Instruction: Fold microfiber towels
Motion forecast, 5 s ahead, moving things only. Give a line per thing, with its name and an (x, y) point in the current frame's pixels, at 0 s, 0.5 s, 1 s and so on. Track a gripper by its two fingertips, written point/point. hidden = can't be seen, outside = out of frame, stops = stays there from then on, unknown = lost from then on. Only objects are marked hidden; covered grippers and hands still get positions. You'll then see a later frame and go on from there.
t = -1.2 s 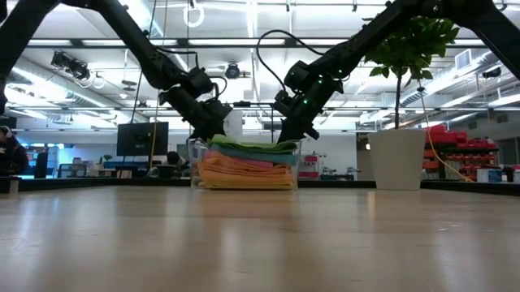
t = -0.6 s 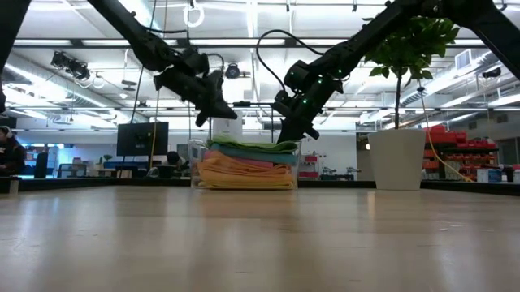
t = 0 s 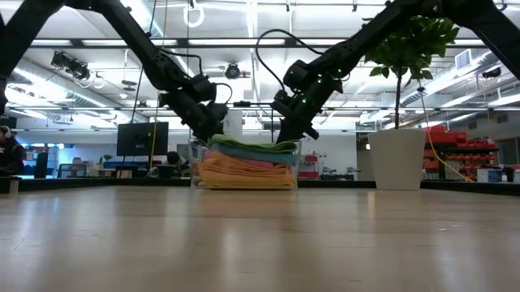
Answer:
robot's left gripper: (231, 150)/(231, 149) (232, 135)/(233, 135) (237, 137)/(237, 137) (225, 148)/(226, 147) (222, 102)/(222, 101) (222, 40)/(222, 39) (243, 12)/(243, 11) (194, 48)/(194, 48) (153, 64)/(153, 64) (144, 86)/(144, 86) (135, 77)/(135, 77)
robot's right gripper: (275, 148)/(275, 148) (276, 144)/(276, 144) (277, 139)/(277, 139) (277, 144)/(277, 144) (268, 113)/(268, 113) (292, 33)/(292, 34) (351, 31)/(350, 31) (354, 52)/(353, 52) (377, 85)/(377, 85) (393, 91)/(393, 91) (403, 93)/(403, 93)

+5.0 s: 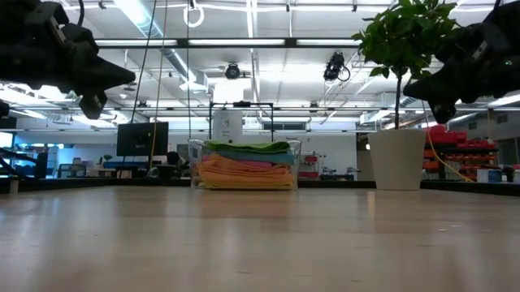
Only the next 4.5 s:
robot's right gripper: (403, 93)/(403, 93) (393, 94)/(393, 94) (392, 105)/(392, 105) stops

